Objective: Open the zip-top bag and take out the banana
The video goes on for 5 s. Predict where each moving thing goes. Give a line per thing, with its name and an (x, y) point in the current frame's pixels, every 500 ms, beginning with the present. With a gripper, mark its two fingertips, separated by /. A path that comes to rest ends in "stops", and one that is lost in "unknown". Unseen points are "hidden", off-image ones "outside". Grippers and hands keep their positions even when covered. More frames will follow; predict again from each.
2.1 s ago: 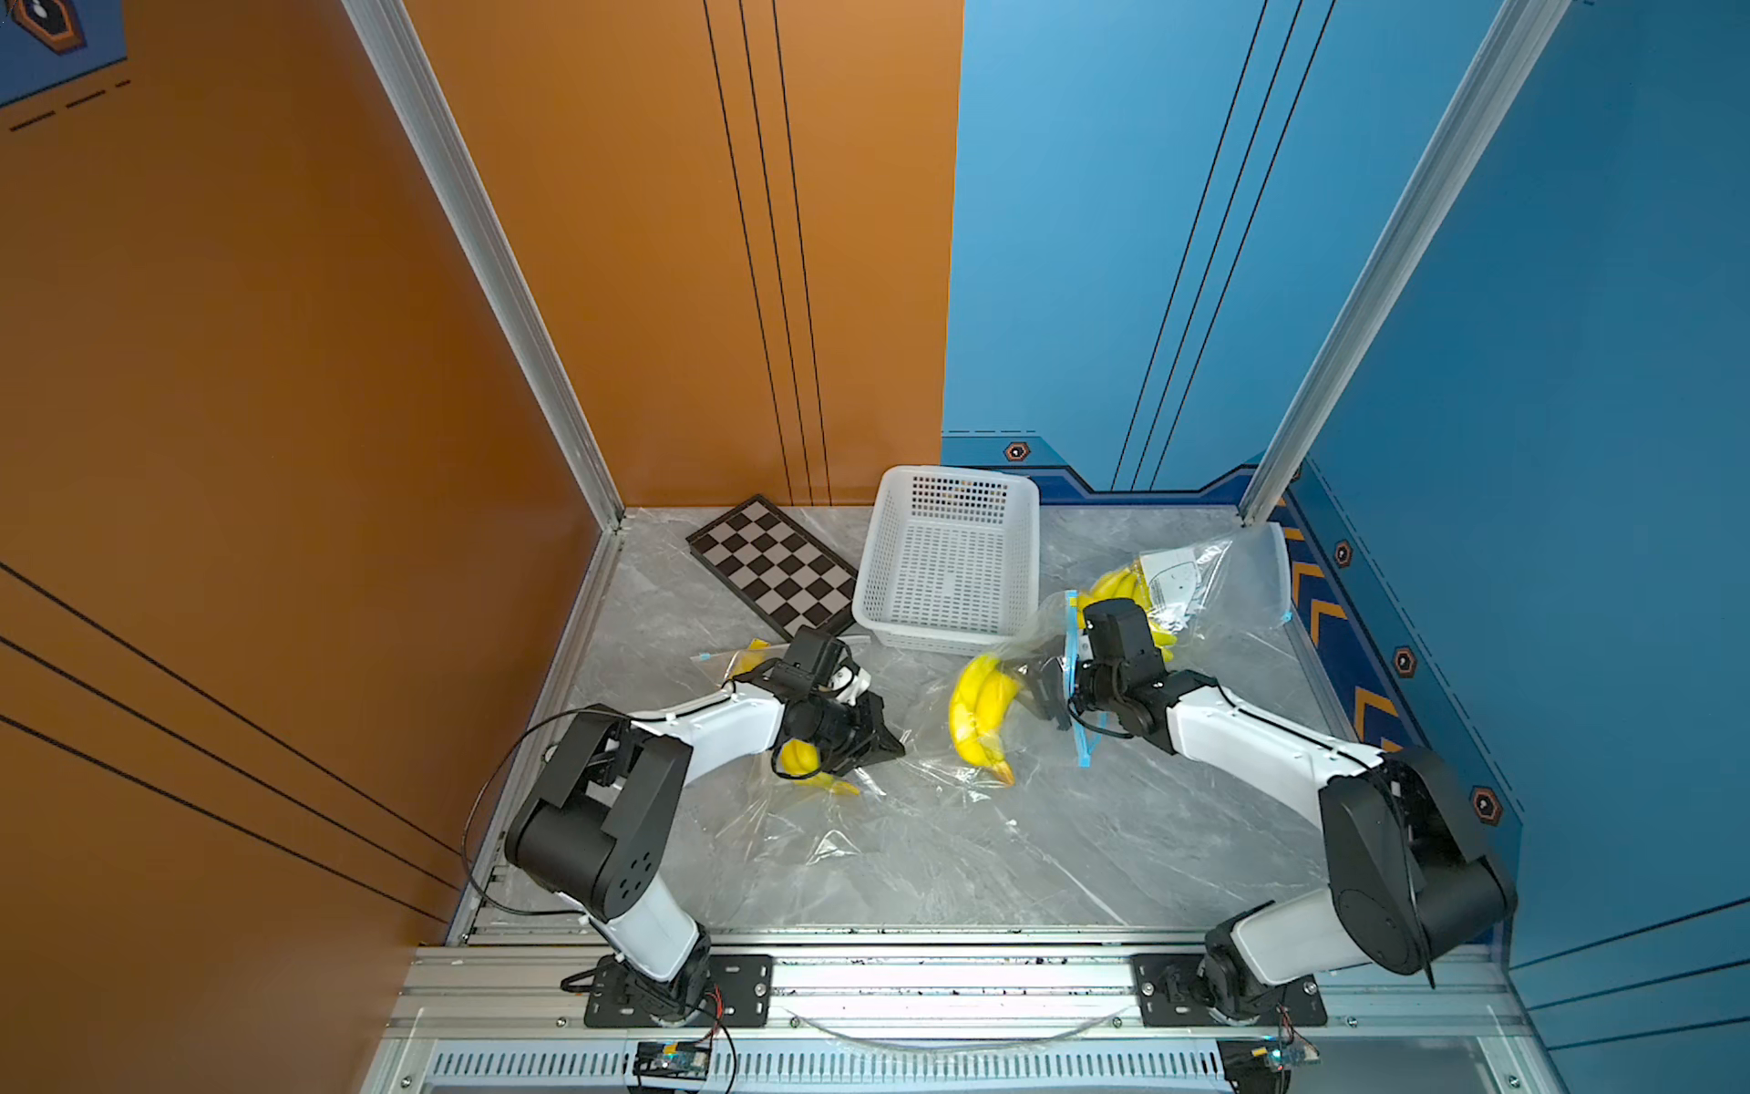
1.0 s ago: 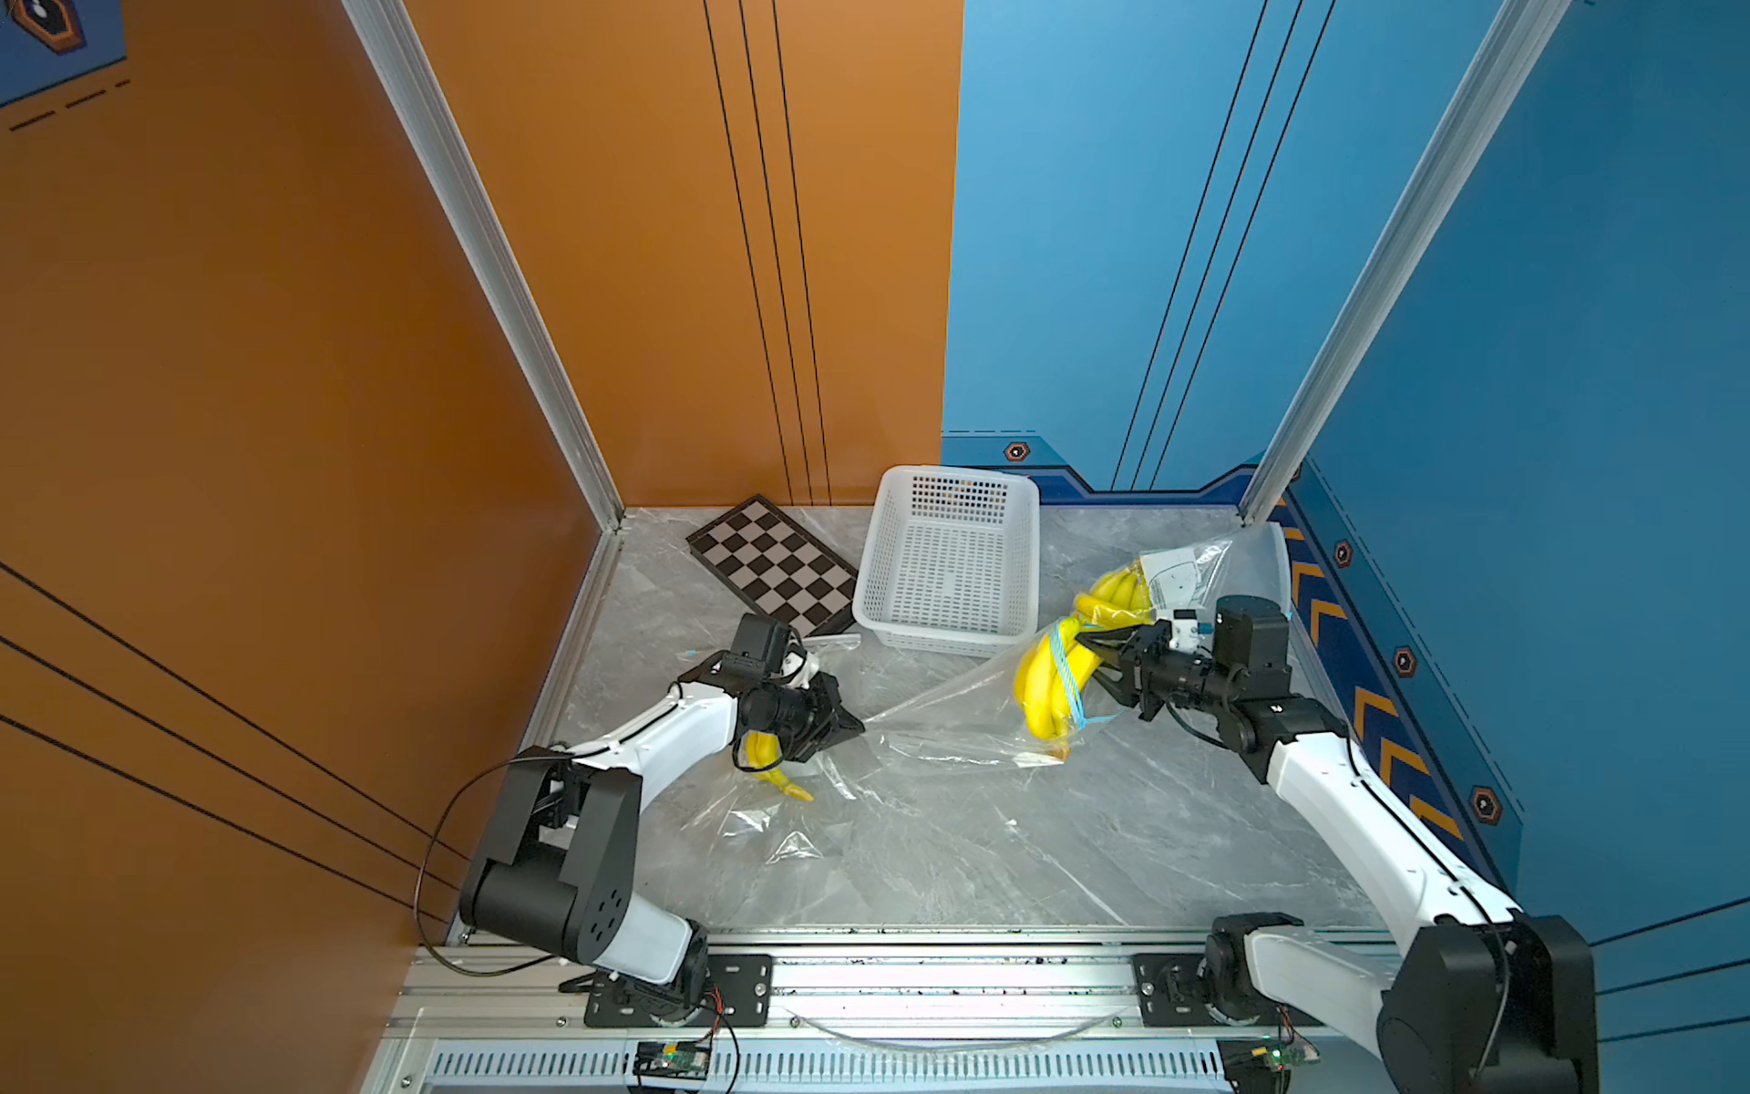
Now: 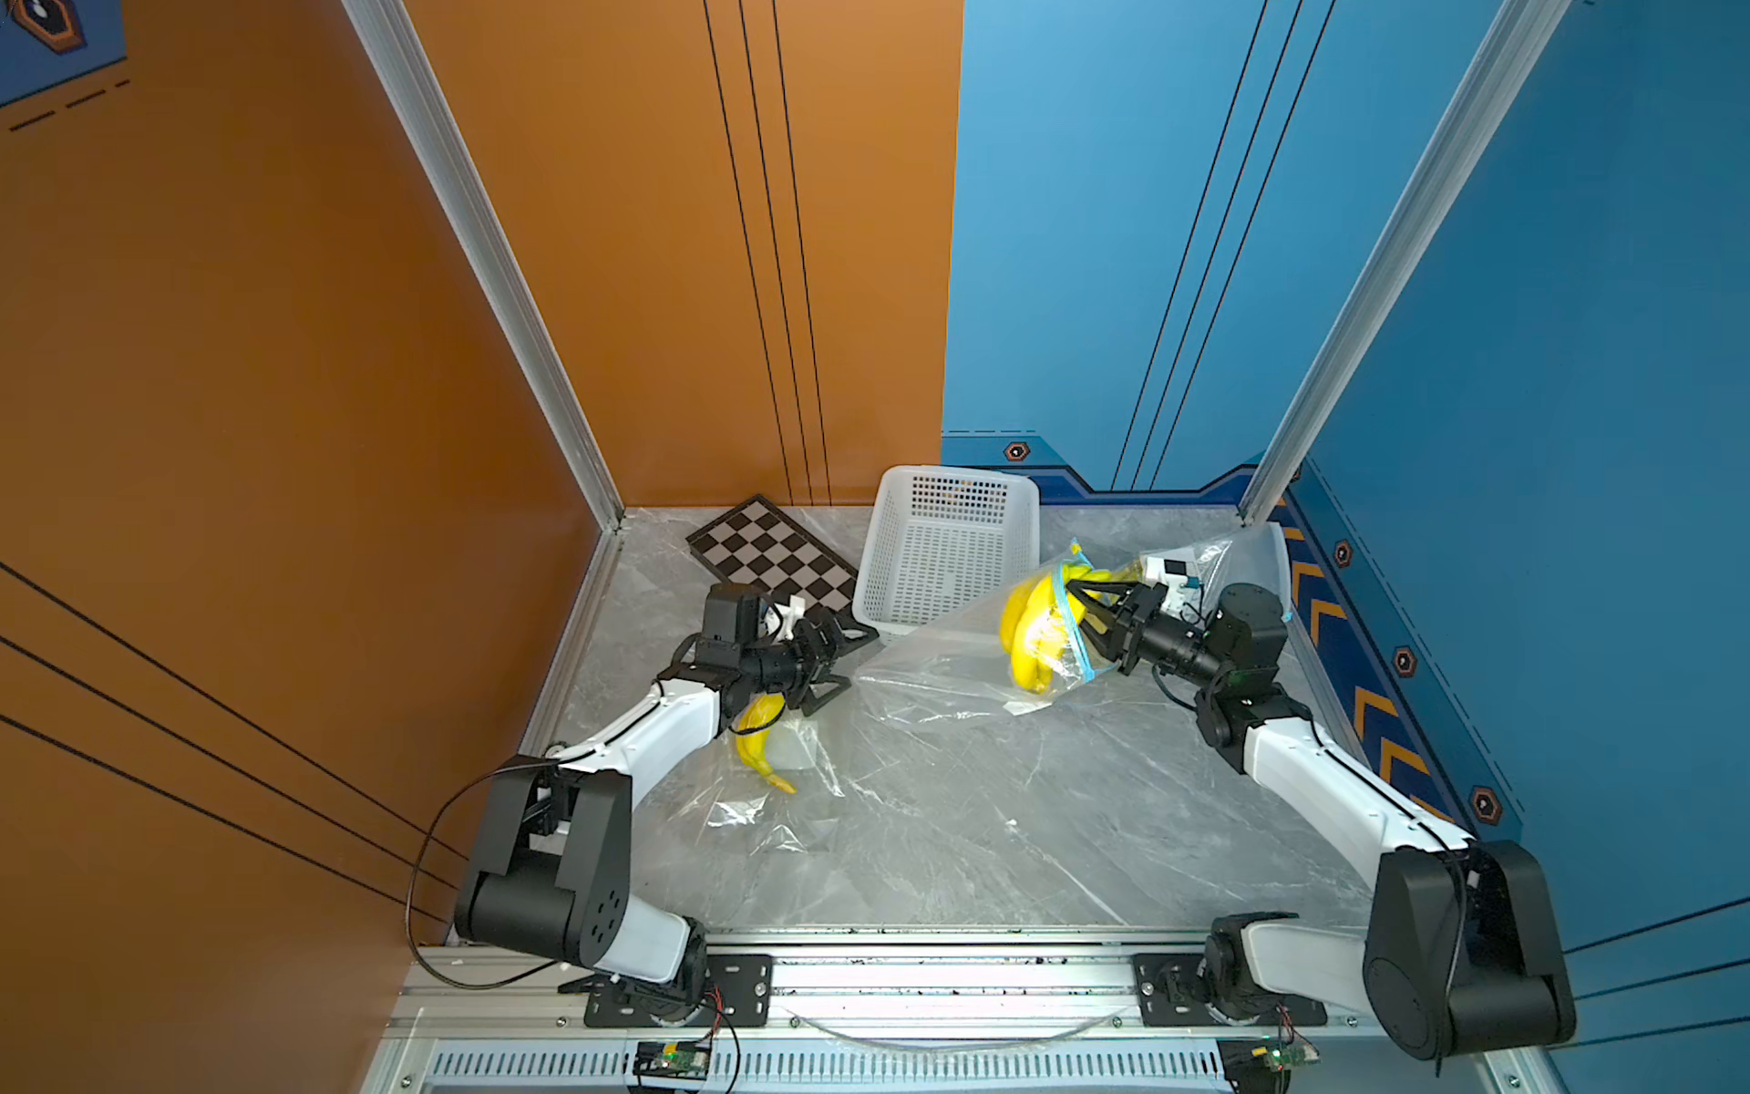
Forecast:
yellow banana bunch: (1036, 629) (1023, 627) (1035, 639) (1034, 624) (1019, 616) (1002, 638) (997, 663) (988, 677) (990, 686) (993, 689) (983, 657)
clear bag with blue zip strip: (995, 651) (986, 655) (993, 670) (986, 656) (981, 641) (994, 661) (1006, 699) stops
robot's left gripper: (851, 681)/(878, 636) (903, 685)/(911, 660) (872, 688)/(872, 686) (874, 686)/(874, 684) (878, 613)/(890, 572) (880, 606)/(906, 568) (901, 632)/(946, 596) (924, 623)/(947, 588) (939, 609)/(944, 600) (934, 610)/(937, 605) (912, 605)/(914, 601)
robot's right gripper: (1069, 587)/(1066, 603) (1045, 587)/(1043, 603) (1067, 603)/(1066, 619) (1064, 597)/(1063, 612) (1029, 572)/(1030, 582) (1006, 619)/(1013, 623) (984, 647)/(993, 647) (975, 664)/(984, 661) (977, 670)/(987, 666) stops

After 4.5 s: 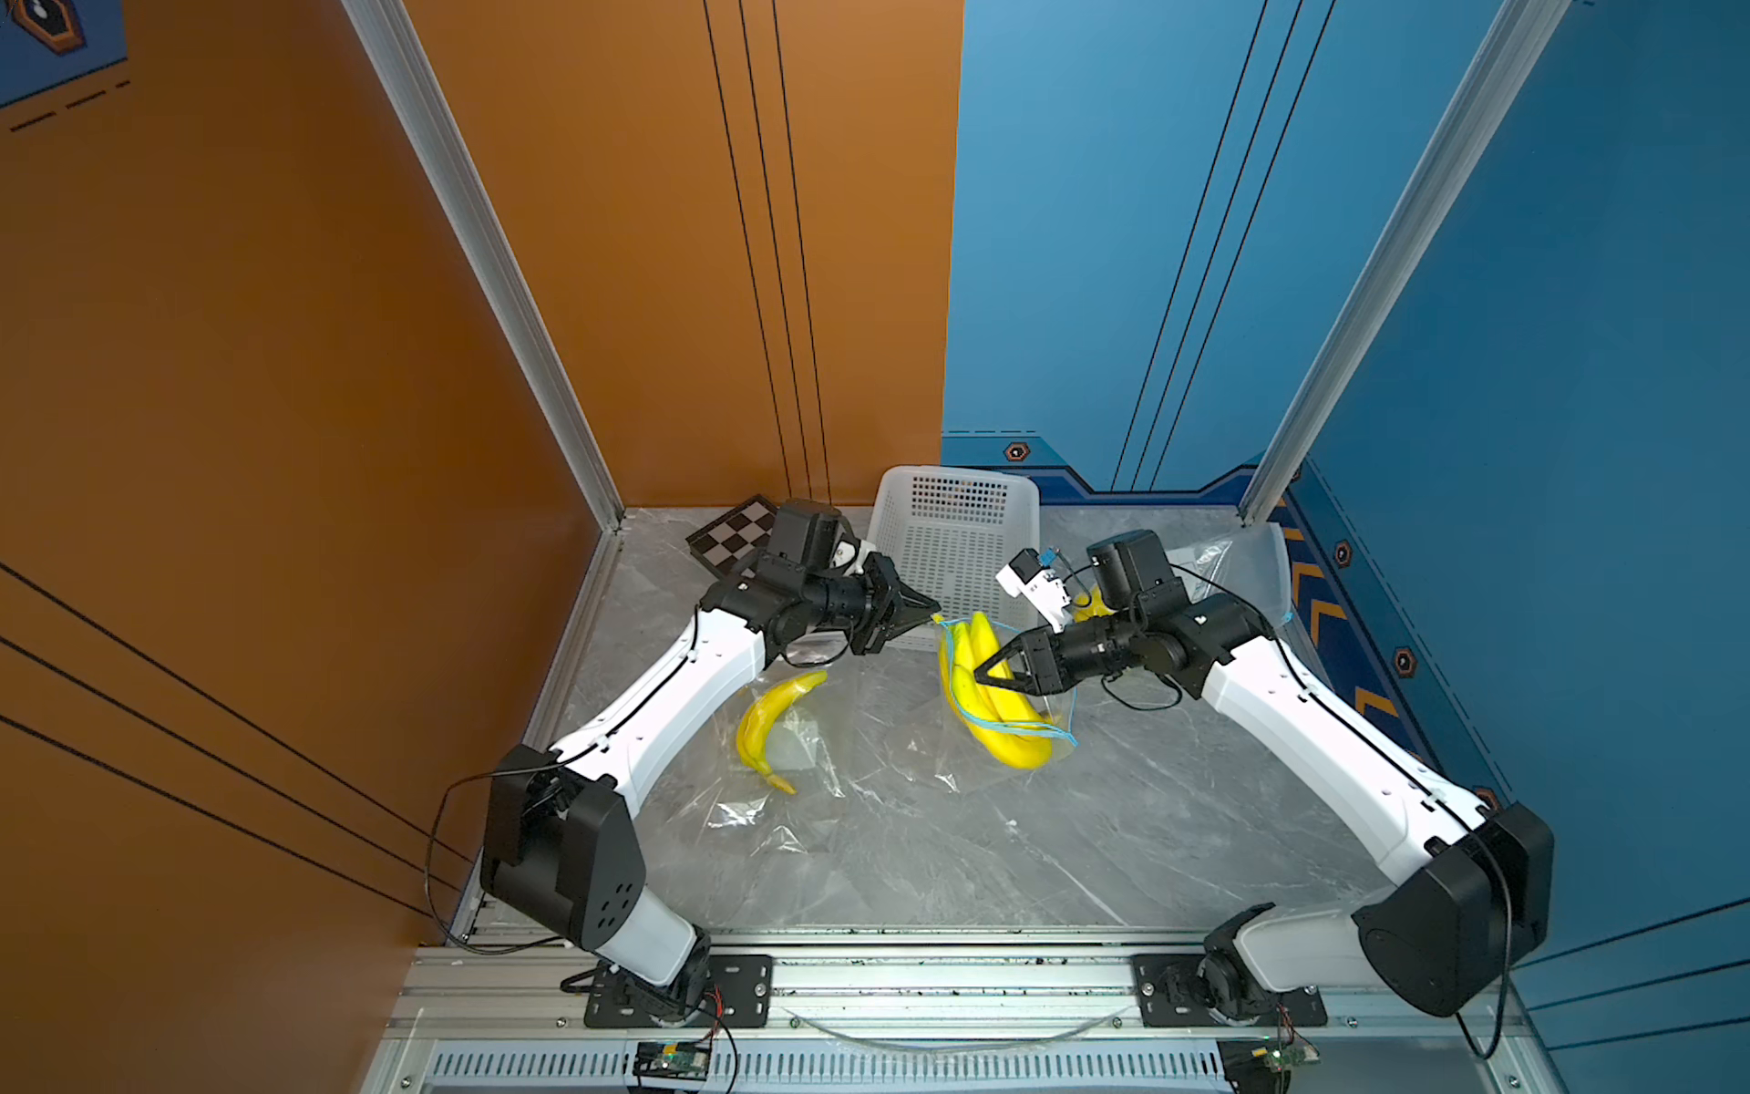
yellow banana bunch: (993, 689) (983, 657) (973, 625) (1015, 538) (994, 502) (954, 503) (960, 523) (956, 572) (930, 538) stops
clear bag with blue zip strip: (1003, 711) (1015, 706) (1026, 701) (1063, 660) (1069, 633) (1069, 643) (1094, 685) (1088, 702) (1129, 704) (1278, 739) (1326, 749)
robot's left gripper: (934, 610)/(937, 605) (912, 605)/(914, 601) (953, 647)/(956, 643) (971, 634)/(973, 630) (982, 648)/(985, 643) (990, 685)/(993, 681) (977, 704)/(980, 700) (958, 722)/(961, 718) (1026, 688)/(1029, 685) (1188, 680)/(1192, 677) (1146, 712)/(1191, 667)
robot's right gripper: (978, 676)/(988, 671) (979, 682)/(987, 674) (970, 631)/(979, 626) (1047, 492)/(1058, 499) (984, 484)/(993, 495) (972, 462)/(978, 475) (984, 474)/(990, 489) (980, 511)/(1003, 542) (1150, 421)/(1182, 451) (1191, 465)/(1226, 498) (1173, 478)/(1207, 512)

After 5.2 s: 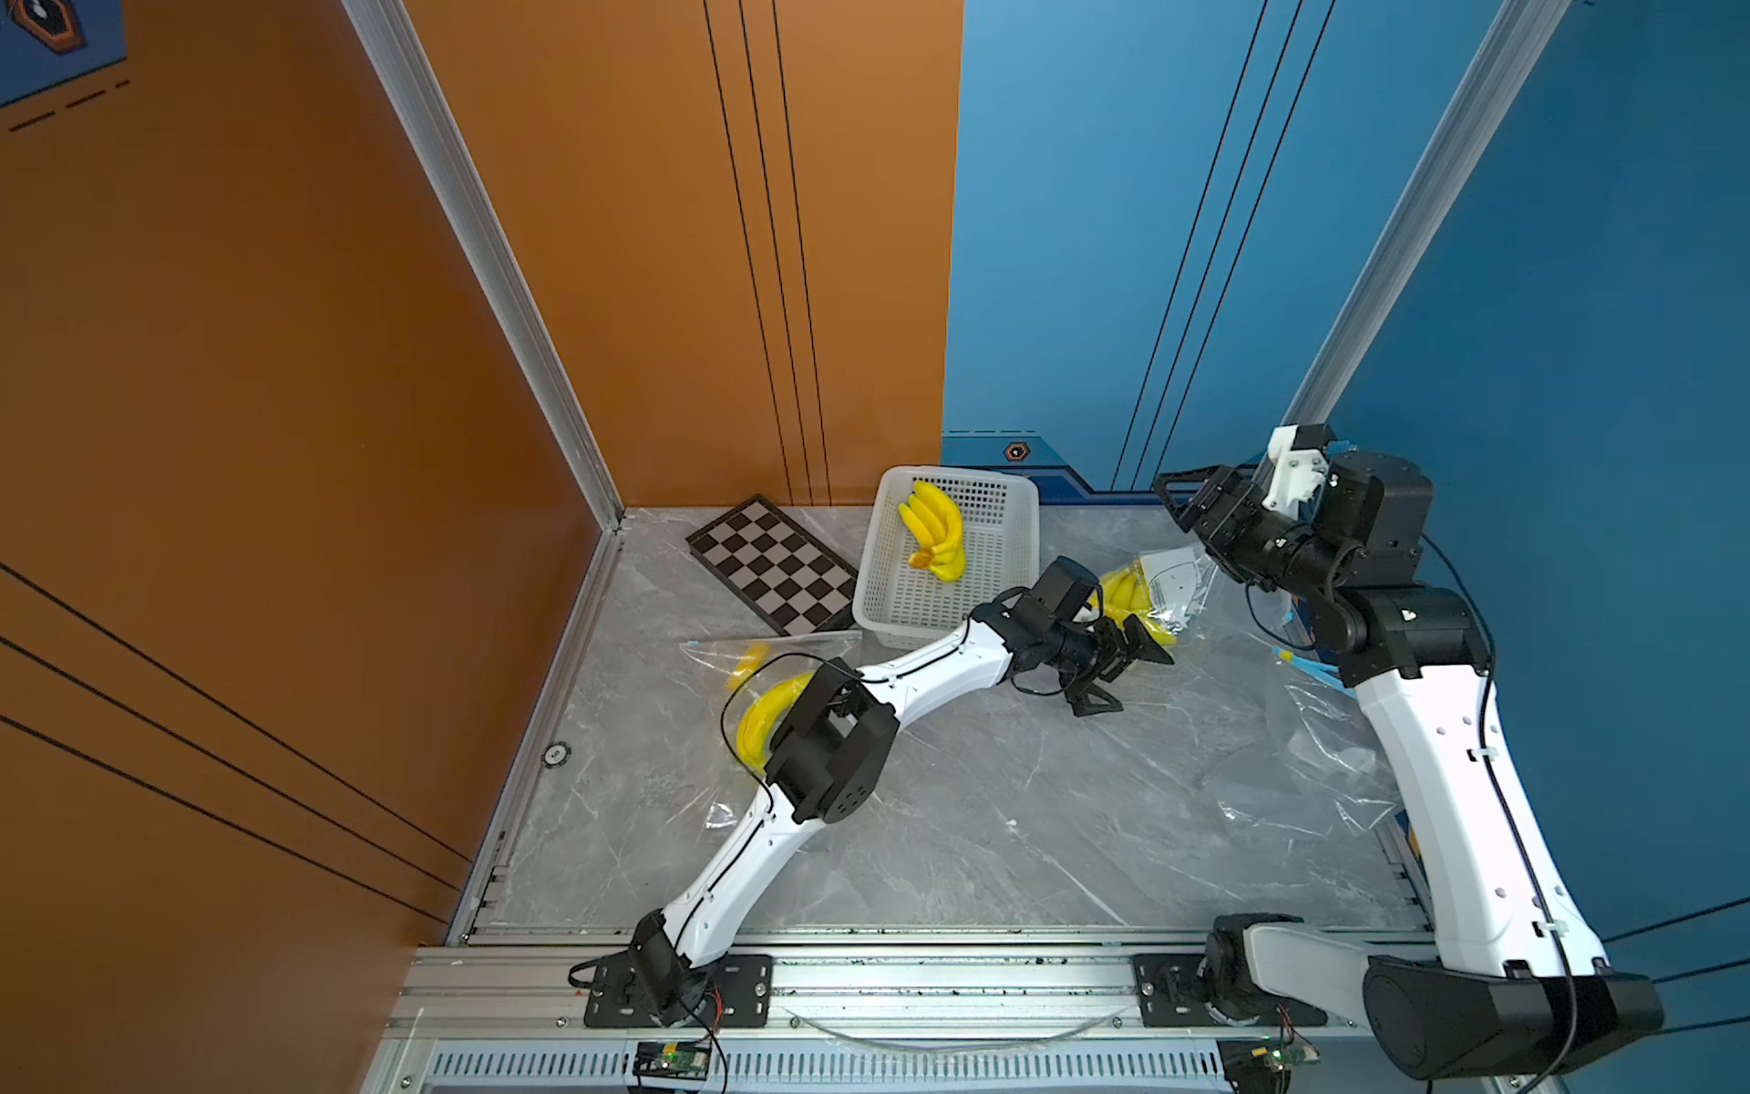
clear zip bag with white label: (1181, 596) (1181, 596) (1181, 596) (1181, 596) (1181, 596) (1179, 598) (1176, 599) (1158, 564) (1092, 587) (1015, 627) (984, 670)
banana bunch with green tips: (1121, 618) (1121, 618) (1121, 618) (1121, 618) (1121, 618) (1123, 618) (1124, 618) (1120, 609) (1083, 649) (1038, 701) (1013, 739)
robot's left gripper: (1124, 702)/(1171, 658) (1061, 659)/(1112, 621) (928, 623)/(978, 586) (854, 686)/(904, 652) (859, 667)/(909, 631) (864, 667)/(913, 631) (870, 668)/(920, 631) (875, 673)/(924, 634) (873, 660)/(921, 622) (852, 629)/(902, 601) (857, 650)/(908, 651)
robot's right gripper: (1157, 481)/(1191, 516) (1103, 497)/(1140, 529) (1061, 523)/(1105, 554) (1186, 570)/(1236, 612) (1215, 590)/(1259, 634) (1191, 610)/(1234, 655) (1187, 613)/(1229, 664) (1191, 565)/(1195, 570) (1136, 502)/(1137, 502) (1095, 545)/(1096, 544) (1035, 710)/(1036, 709)

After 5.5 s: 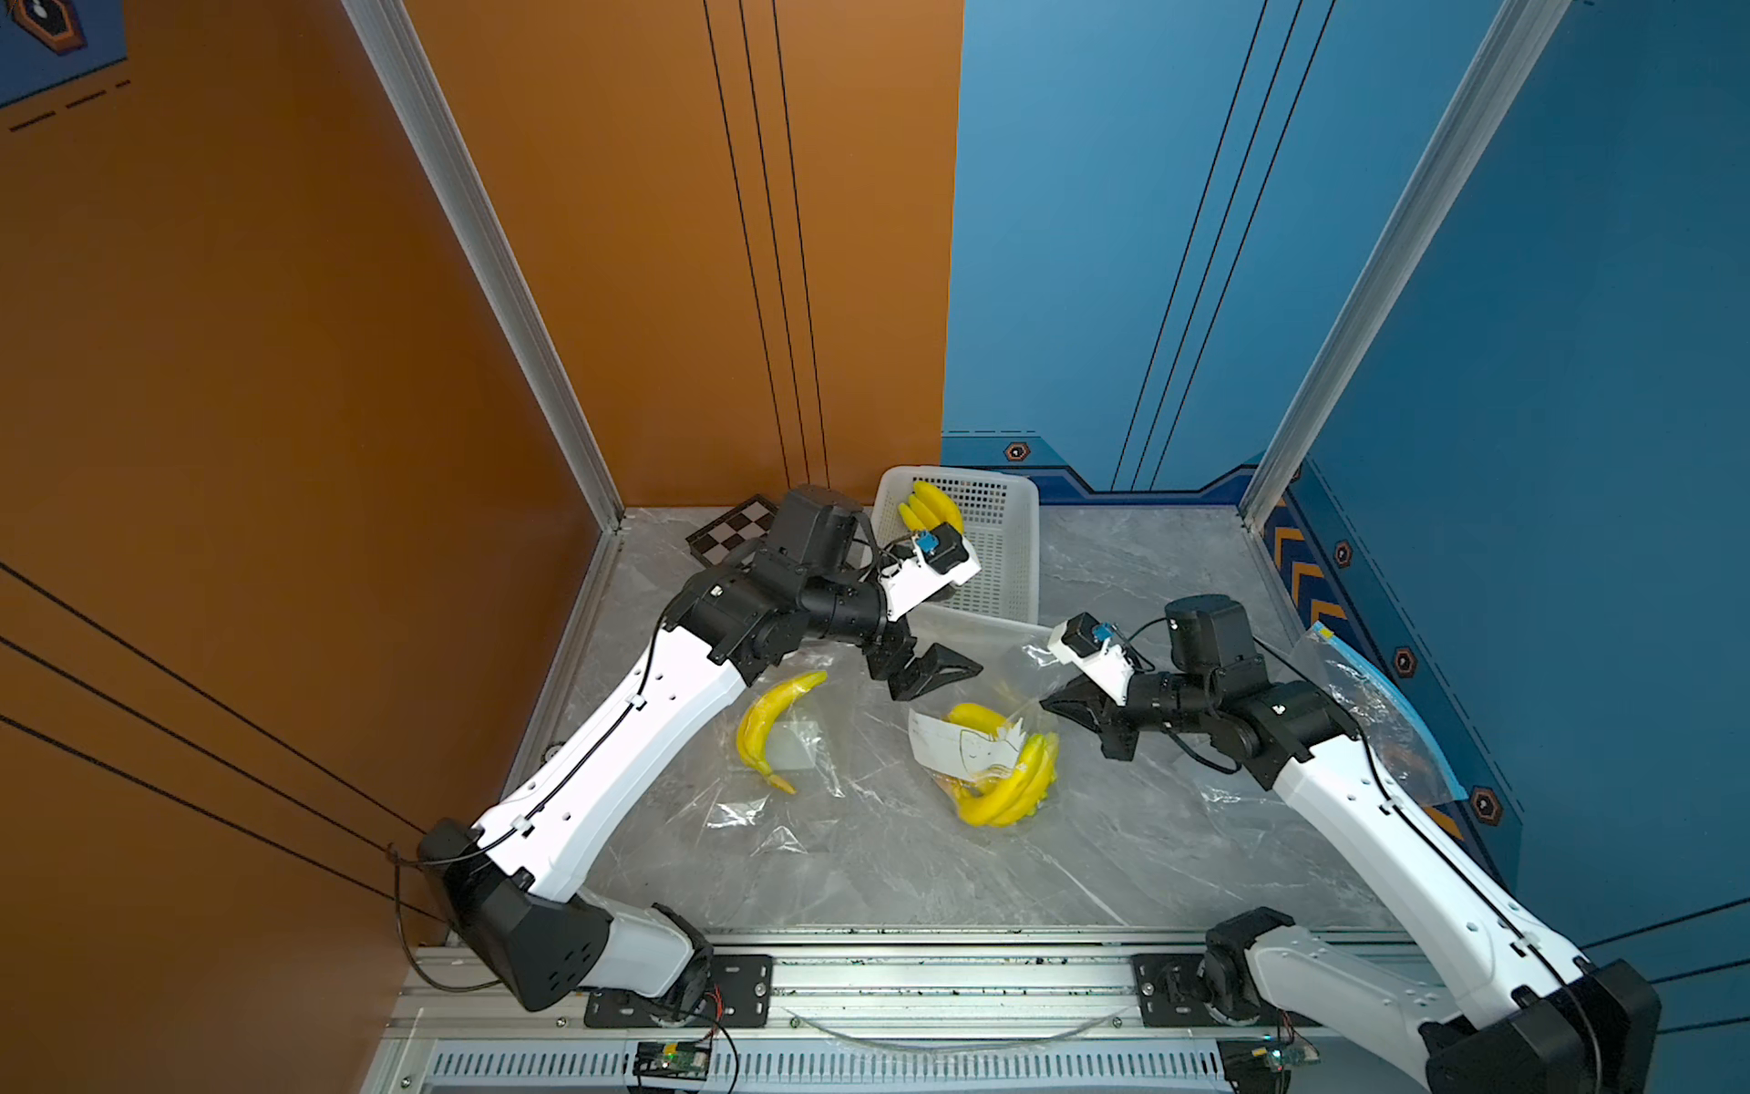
clear zip bag with white label: (984, 717) (984, 728) (968, 719) (963, 721) (958, 723) (952, 726) (941, 730) stops
banana bunch with green tips: (1001, 769) (1003, 771) (976, 744) (969, 749) (963, 754) stops
robot's left gripper: (951, 595)/(976, 668) (994, 632)/(999, 661) (962, 653)/(962, 655) (955, 657)/(956, 660) (953, 657)/(954, 659) (951, 657)/(953, 664) (989, 635)/(994, 690) (1006, 652)/(1008, 695) (1003, 670)/(1004, 699) (1004, 678)/(1005, 691) (953, 663)/(955, 680)
robot's right gripper: (1042, 703)/(1043, 702) (1047, 712)/(1048, 710) (1061, 675)/(1079, 638) (1051, 662)/(1062, 625) (1037, 695)/(1042, 674) (1036, 671)/(1037, 670) (1024, 667)/(1024, 665) (1010, 681)/(1011, 680) (1011, 680)/(1011, 679) (1011, 681)/(1011, 679) (1037, 659)/(1038, 657)

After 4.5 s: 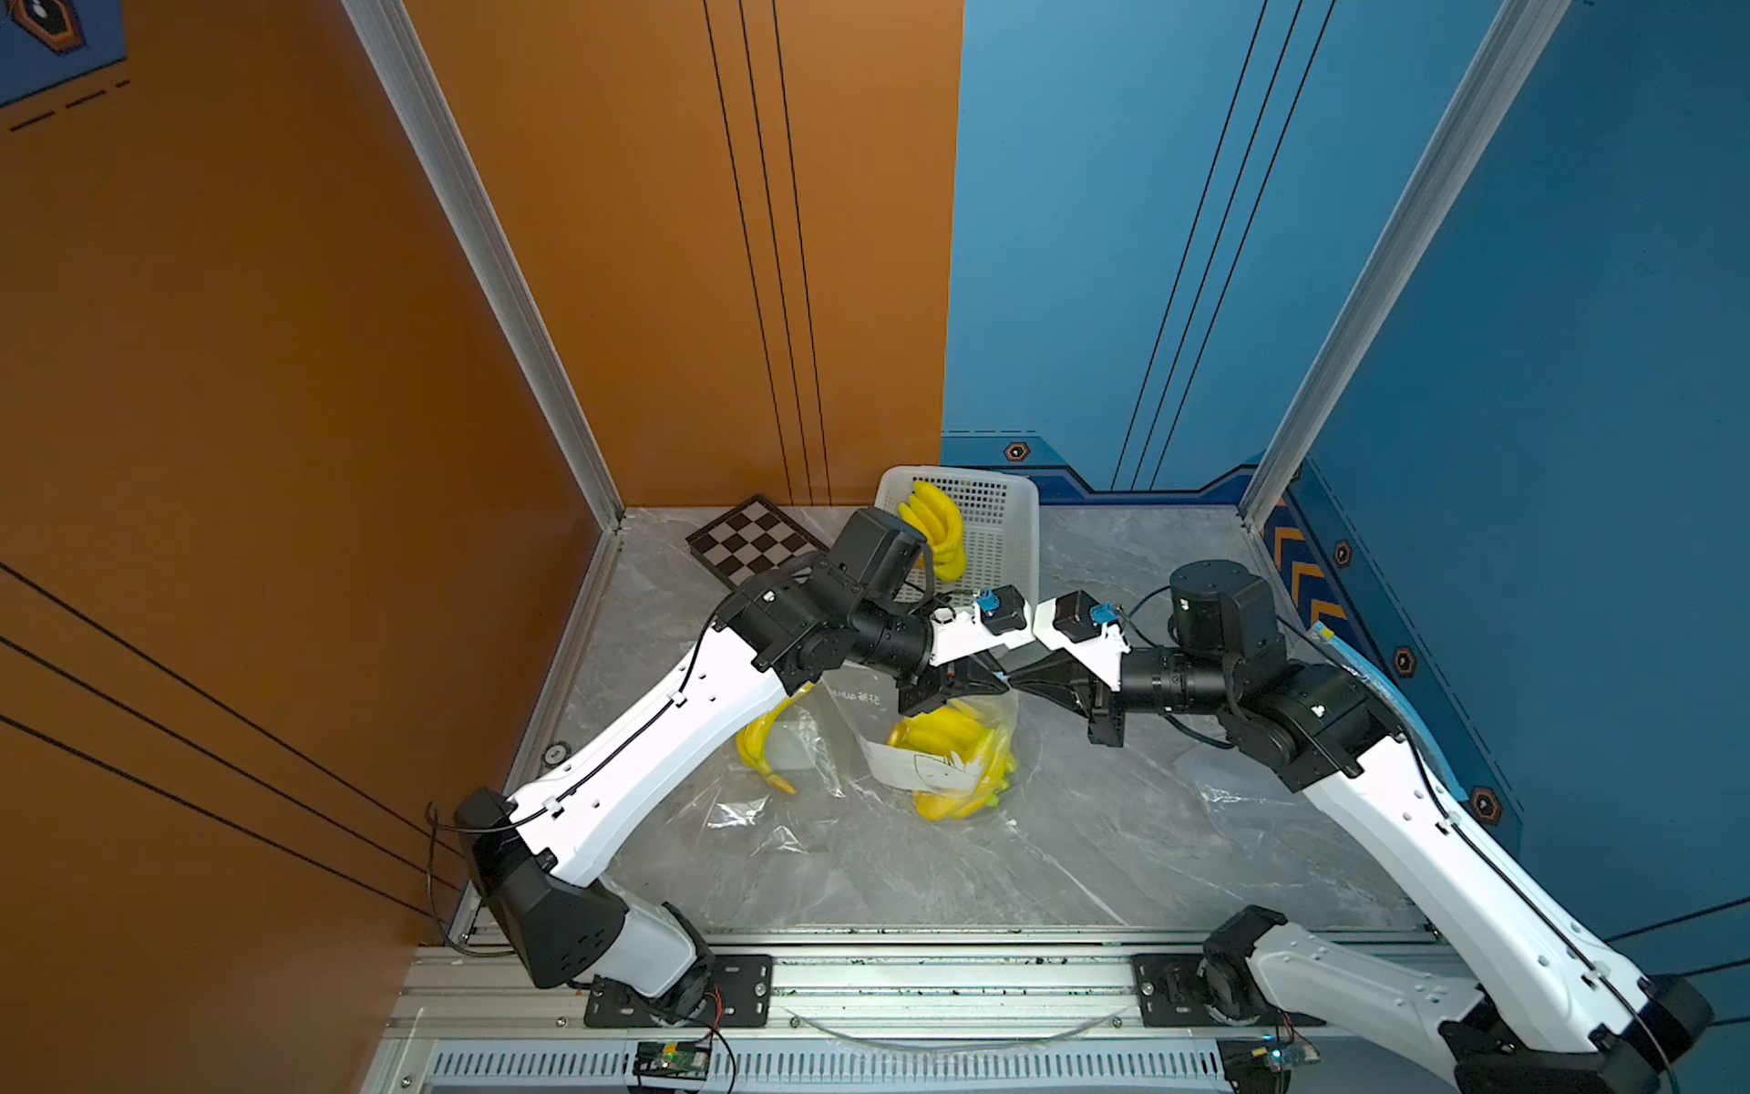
clear zip bag with white label: (935, 736) (938, 739) (940, 743) (941, 744) (941, 744) (953, 739) (979, 729) (990, 728) (983, 742) (989, 756) (995, 766)
banana bunch with green tips: (954, 760) (962, 767) (969, 773) (971, 774) (971, 774) (977, 772) (990, 768) (997, 766) (992, 776) (987, 784) (989, 791)
robot's left gripper: (1004, 678)/(1005, 691) (953, 663)/(955, 680) (996, 637)/(1001, 682) (1006, 654)/(1009, 687) (1015, 659)/(1016, 680) (1014, 670)/(1015, 677) (979, 663)/(980, 670) (890, 694)/(891, 701) (864, 718)/(865, 725) (928, 728)/(929, 735) (958, 768)/(959, 775)
robot's right gripper: (1011, 681)/(1011, 679) (1037, 659)/(1038, 657) (1007, 679)/(1007, 678) (1014, 675)/(1015, 673) (1018, 674)/(1018, 673) (1021, 672)/(1021, 671) (1061, 650)/(1062, 649) (1102, 635)/(1103, 634) (1091, 640)/(1098, 631) (1045, 689)/(1062, 642) (1054, 727)/(1090, 695)

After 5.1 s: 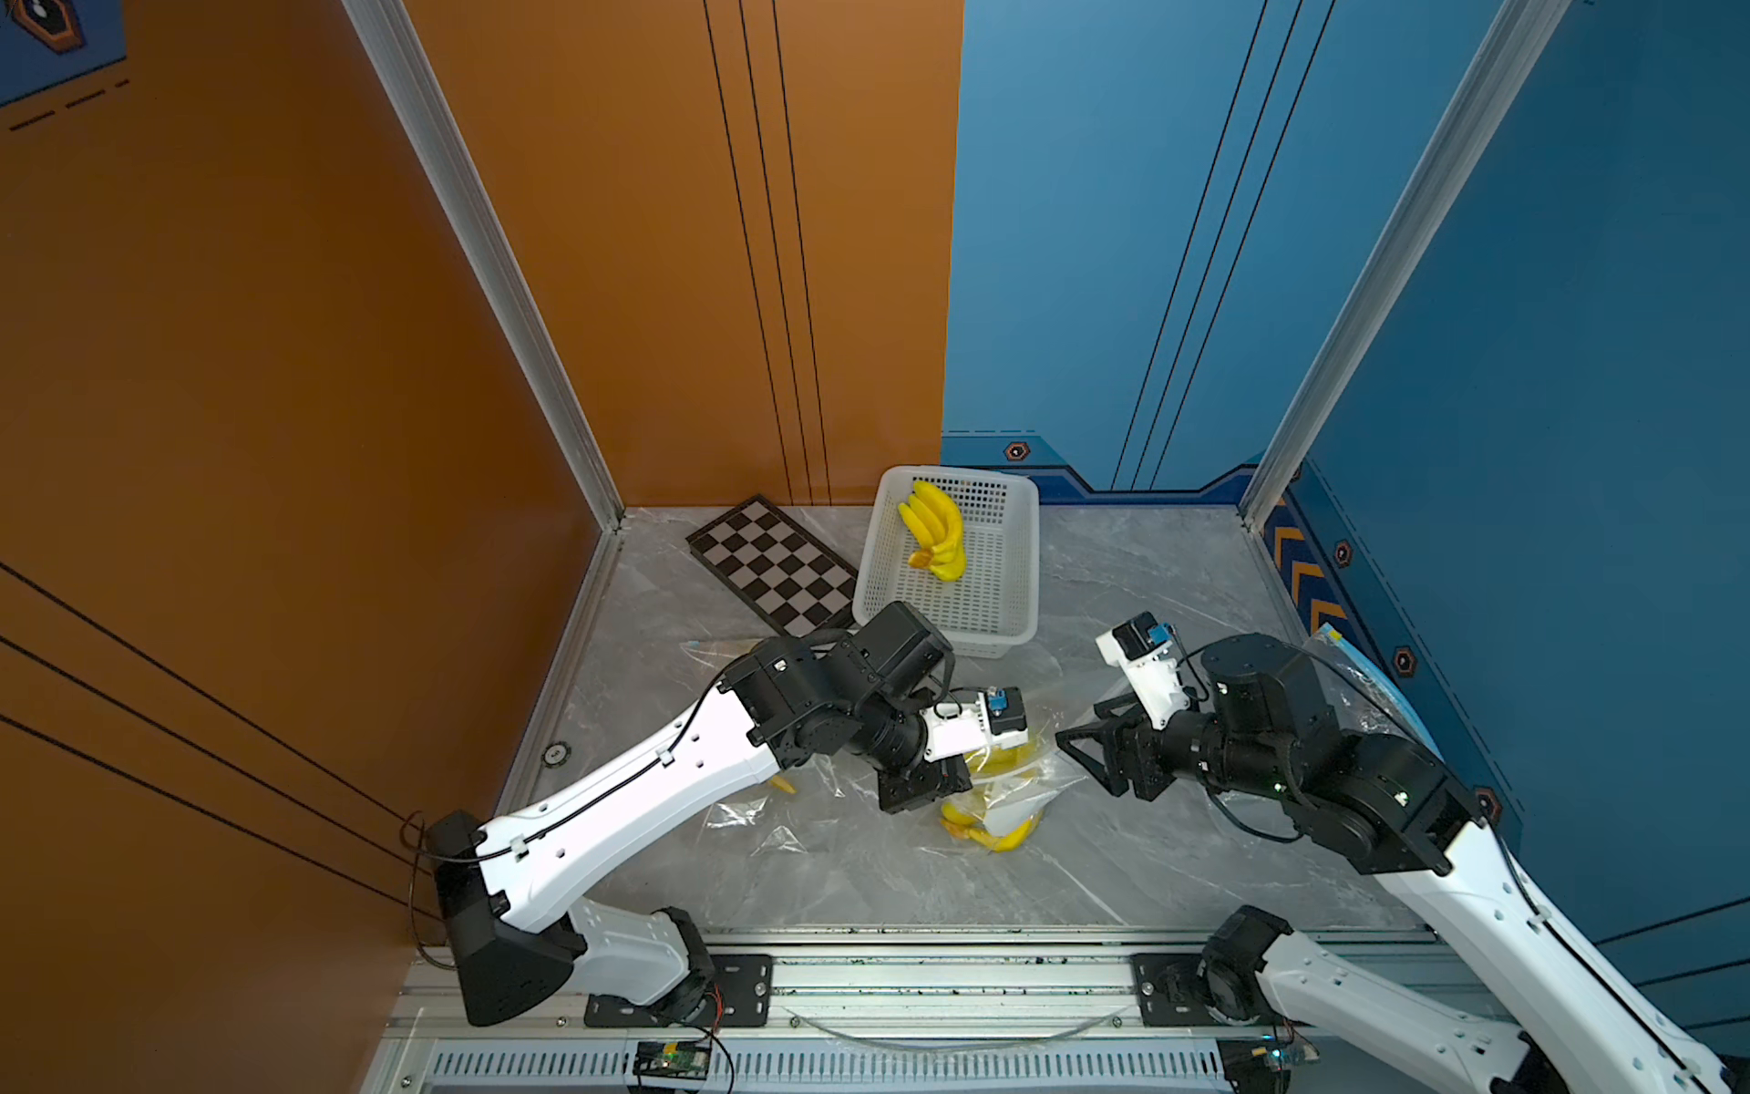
clear zip bag with white label: (995, 769) (998, 758) (982, 744) (984, 737) (984, 736) (976, 744) (978, 745) (987, 736) (996, 727) (1004, 725) (1013, 734)
banana bunch with green tips: (990, 793) (990, 790) (979, 790) (977, 788) (976, 788) (974, 785) (979, 777) (993, 767) (1006, 756) stops
robot's left gripper: (964, 778)/(965, 785) (954, 762)/(956, 769) (948, 750)/(950, 756) (886, 645)/(931, 699) (916, 652)/(969, 664) (968, 682)/(1003, 688) (949, 673)/(983, 676) (922, 683)/(965, 690) (958, 693)/(983, 683) (976, 672)/(976, 672) (938, 676)/(962, 652)
robot's right gripper: (1056, 738)/(1094, 712) (1045, 760)/(1089, 747) (983, 726)/(1039, 713) (1014, 722)/(1069, 713) (1010, 730)/(1061, 725) (972, 718)/(1009, 710) (991, 706)/(992, 705) (1011, 688)/(1012, 687) (1004, 693)/(1005, 692) (1013, 698)/(1013, 697) (1030, 712)/(1030, 711)

